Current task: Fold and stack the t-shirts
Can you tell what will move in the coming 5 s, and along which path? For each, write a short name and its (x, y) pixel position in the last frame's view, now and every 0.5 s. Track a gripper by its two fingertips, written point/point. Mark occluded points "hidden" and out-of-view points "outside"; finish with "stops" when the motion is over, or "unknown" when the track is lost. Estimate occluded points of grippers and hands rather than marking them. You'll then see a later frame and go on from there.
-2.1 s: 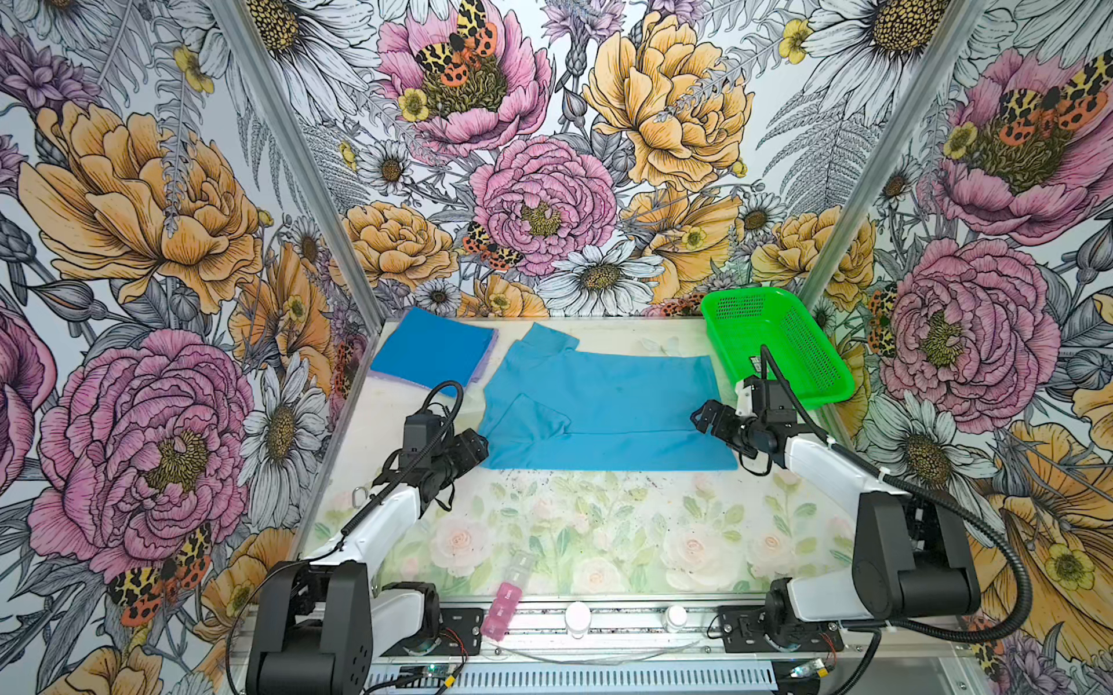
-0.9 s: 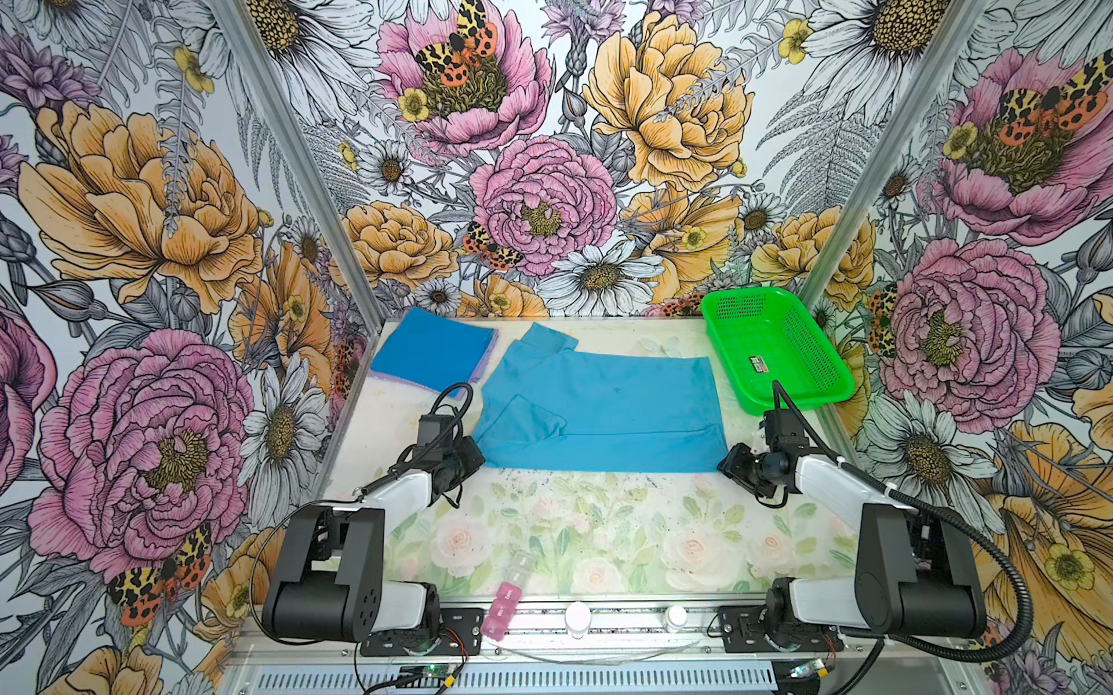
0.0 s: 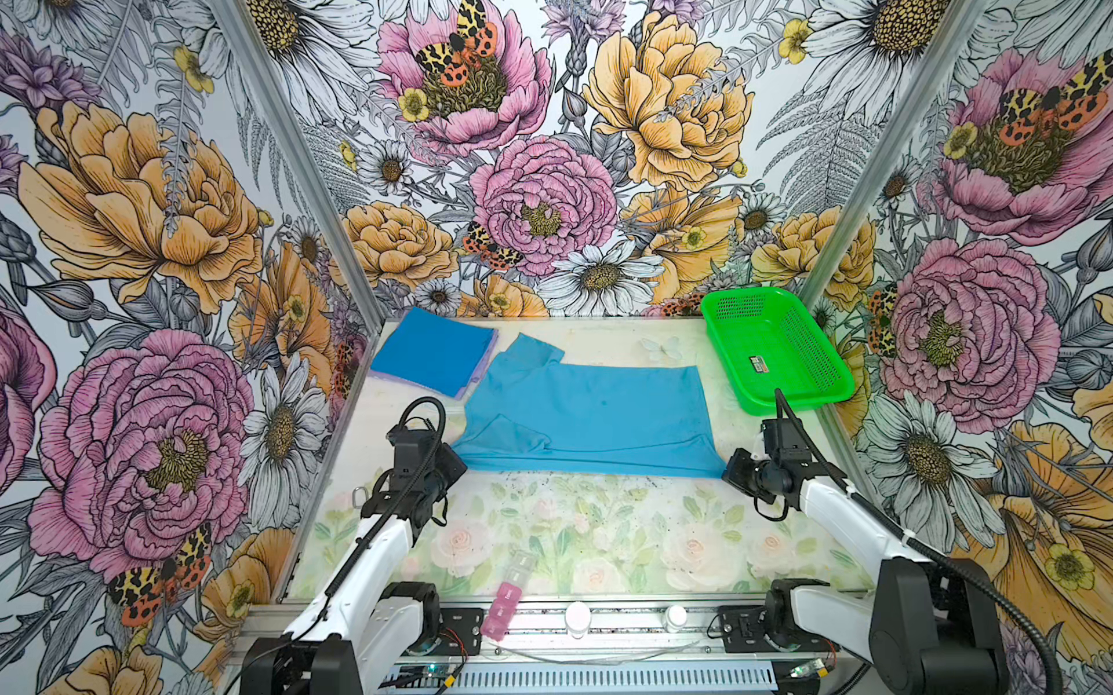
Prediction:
light blue t-shirt: (586, 417) (586, 433) (590, 450) stops
robot's left gripper: (452, 461)/(452, 460) (439, 476)/(448, 465) (433, 478)/(464, 445) (488, 455)/(518, 432) (490, 462)/(519, 438) (464, 495)/(494, 466) (466, 441)/(500, 418) (478, 397)/(511, 377) (483, 404)/(516, 385) (486, 402)/(519, 383) (492, 398)/(523, 380)
robot's right gripper: (728, 474)/(729, 474) (739, 481)/(741, 482) (721, 465)/(753, 484) (668, 459)/(702, 473) (672, 449)/(706, 467) (665, 468)/(701, 485) (664, 432)/(703, 446) (677, 378)/(705, 385) (691, 381)/(704, 383) stops

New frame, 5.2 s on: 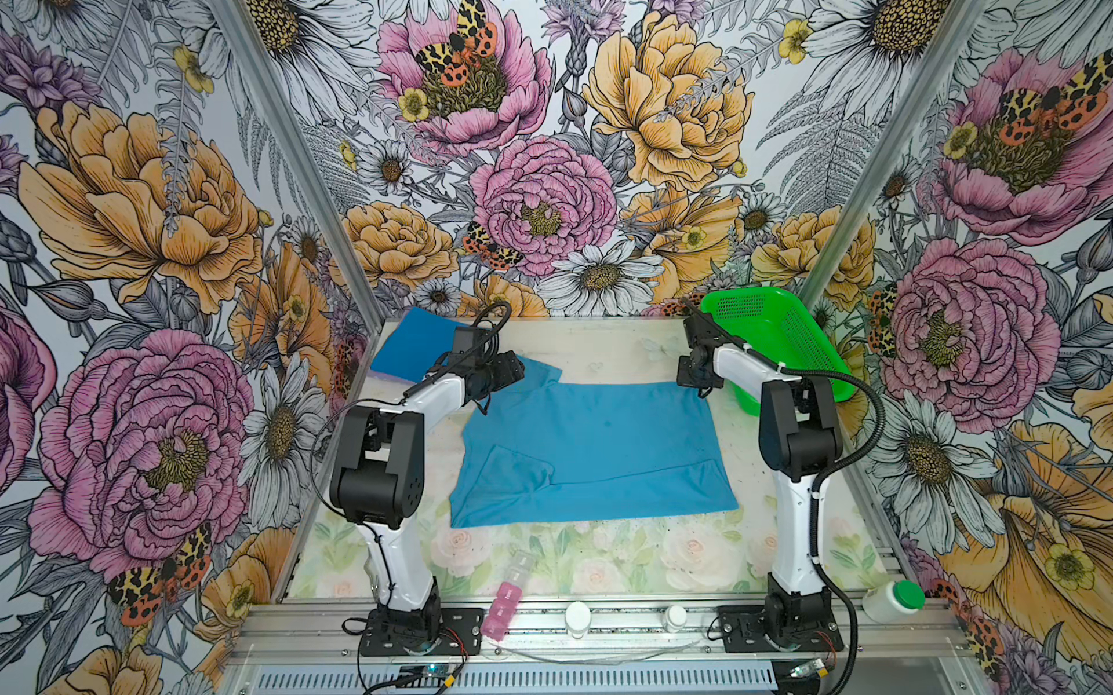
light blue t-shirt: (590, 450) (590, 450) (590, 450) (590, 450) (590, 450) (588, 447) (588, 448) (589, 458) (590, 470) stops
robot's left gripper: (496, 381)/(523, 367) (506, 355)/(523, 350) (506, 355)/(523, 351) (513, 355)/(522, 353) (519, 354)/(519, 354) (514, 338)/(514, 338) (505, 353)/(506, 353) (500, 383)/(501, 383) (488, 419)/(488, 419) (496, 449)/(496, 449) (488, 465)/(489, 465)
robot's right gripper: (695, 380)/(696, 380) (692, 386)/(693, 386) (692, 385)/(693, 385) (692, 385)/(693, 386) (691, 386)/(692, 386) (700, 387)/(701, 387) (698, 386)/(699, 386) (701, 402)/(702, 402) (708, 416)/(709, 416) (715, 428)/(716, 428) (720, 448)/(721, 448)

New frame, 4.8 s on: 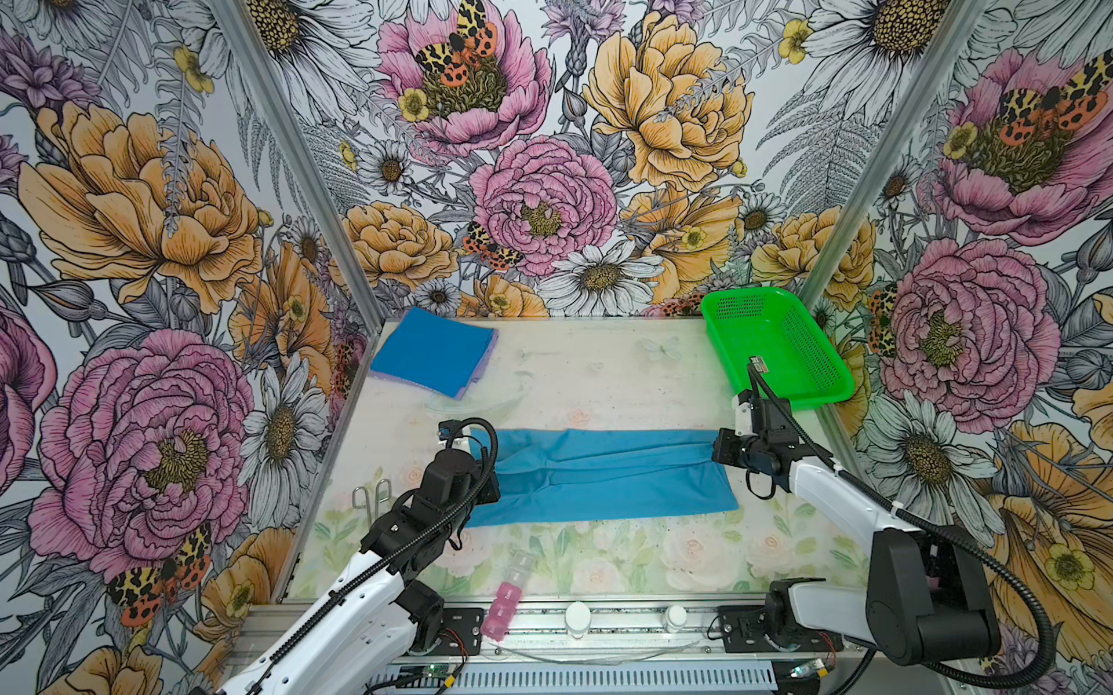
robot's left gripper: (488, 462)/(489, 462) (487, 467)/(488, 467) (483, 469)/(484, 468) (480, 470)/(481, 470) (464, 473)/(499, 466) (481, 466)/(522, 457) (492, 469)/(530, 457) (494, 474)/(529, 456) (548, 408)/(578, 395) (605, 380)/(633, 372) (574, 351)/(599, 340)
robot's right gripper: (716, 444)/(717, 444) (715, 440)/(735, 447) (688, 425)/(722, 437) (675, 455)/(709, 470) (676, 434)/(710, 448) (659, 459)/(694, 472) (662, 460)/(698, 473) (665, 464)/(704, 475) (632, 497)/(671, 494) (579, 492)/(615, 492) (621, 468)/(660, 471)

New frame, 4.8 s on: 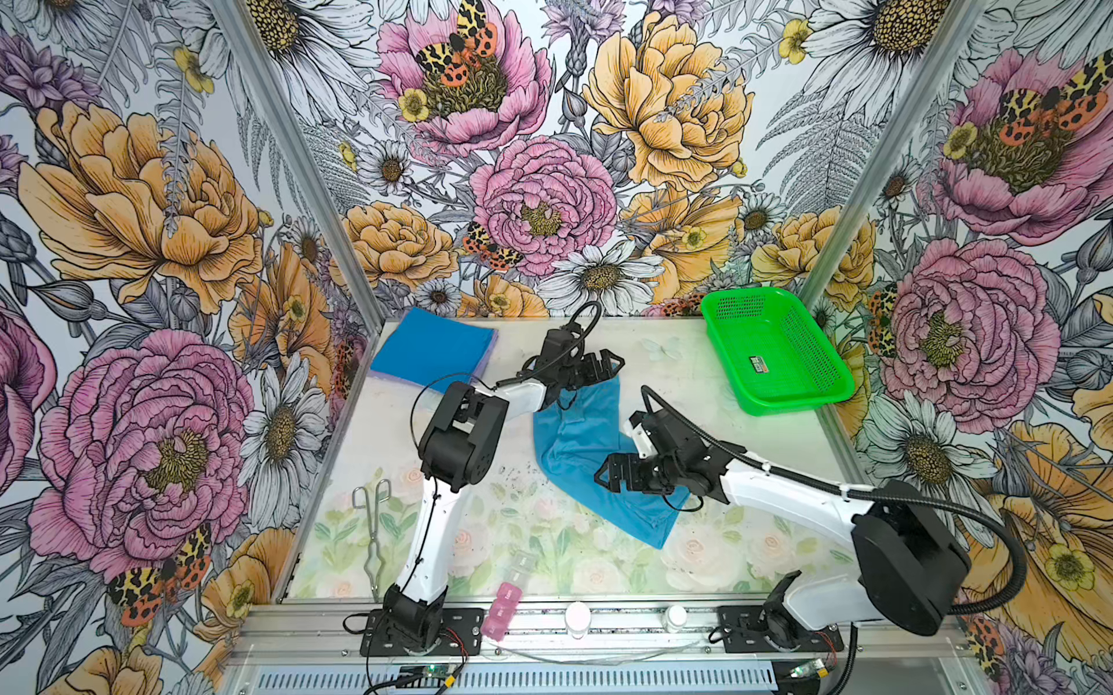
light blue t-shirt: (600, 457) (600, 457) (598, 455) (590, 446) (602, 439) (611, 433) stops
robot's left gripper: (597, 370)/(624, 361) (562, 393)/(592, 383) (561, 416)/(597, 413) (571, 396)/(607, 394) (586, 375)/(617, 373) (597, 364)/(628, 358) (590, 348)/(622, 343) (558, 467)/(593, 467) (569, 518)/(589, 519) stops
robot's right gripper: (596, 478)/(632, 480) (634, 489)/(677, 484) (629, 519)/(668, 500) (589, 544)/(625, 520) (583, 545)/(621, 526) (588, 540)/(627, 524) (631, 450)/(671, 451) (656, 478)/(689, 480) (646, 519)/(668, 518) (642, 527)/(657, 526) (652, 532)/(655, 532)

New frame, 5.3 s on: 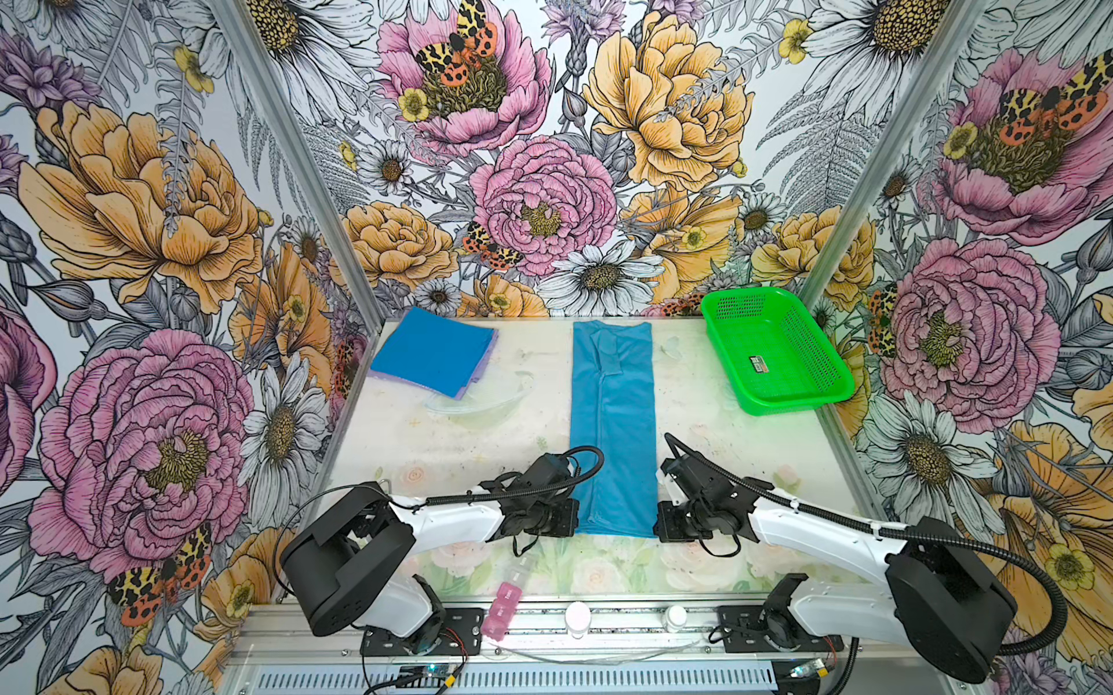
light blue t-shirt: (612, 433) (616, 433) (613, 436) (609, 441) (605, 447) (605, 437) (606, 416) (607, 406) stops
robot's left gripper: (575, 525)/(576, 525) (575, 525)/(576, 525) (574, 525)/(587, 526) (577, 529)/(578, 529) (554, 543)/(554, 543) (556, 489)/(556, 489) (571, 420)/(571, 420) (574, 402)/(575, 402) (557, 402)/(586, 392) (531, 422)/(560, 409) (516, 438)/(545, 425)
robot's right gripper: (655, 531)/(656, 531) (663, 528)/(670, 528) (655, 533)/(667, 534) (658, 538)/(659, 538) (647, 555)/(648, 555) (640, 493)/(641, 493) (646, 435)/(647, 435) (647, 409)/(648, 409) (637, 401)/(655, 406) (603, 402)/(625, 405) (564, 382)/(585, 387)

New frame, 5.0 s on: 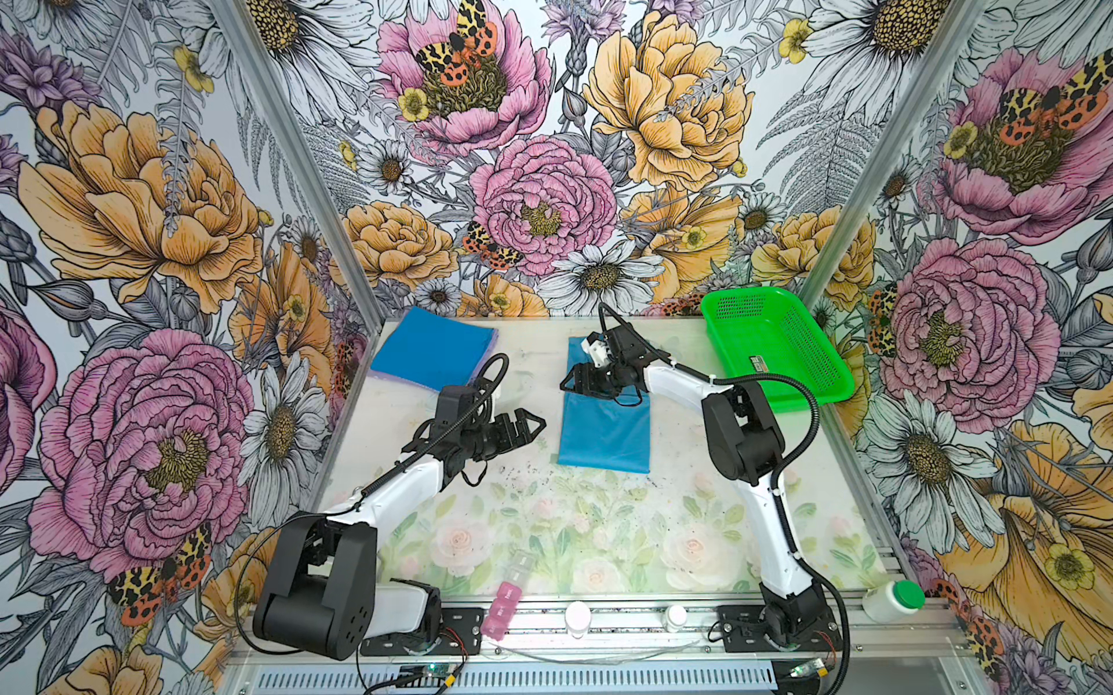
light blue t-shirt: (607, 405) (607, 405) (607, 405) (607, 406) (607, 406) (607, 410) (607, 419) (607, 421) (605, 424) (594, 440) (601, 477)
robot's left gripper: (515, 437)/(544, 424) (540, 450)/(571, 441) (546, 456)/(574, 450) (554, 458)/(571, 456) (563, 461)/(564, 461) (563, 466)/(563, 466) (557, 477)/(569, 476) (564, 483)/(574, 482) (565, 489)/(569, 489) (551, 509)/(552, 509) (546, 536)/(547, 536)
robot's right gripper: (563, 385)/(583, 389) (601, 384)/(622, 390) (609, 403)/(630, 409) (628, 409)/(650, 413) (635, 466)/(655, 468) (648, 476)/(649, 476) (651, 490)/(652, 490) (651, 491)/(651, 491) (651, 494)/(651, 494) (650, 492)/(651, 492) (651, 526)/(651, 526)

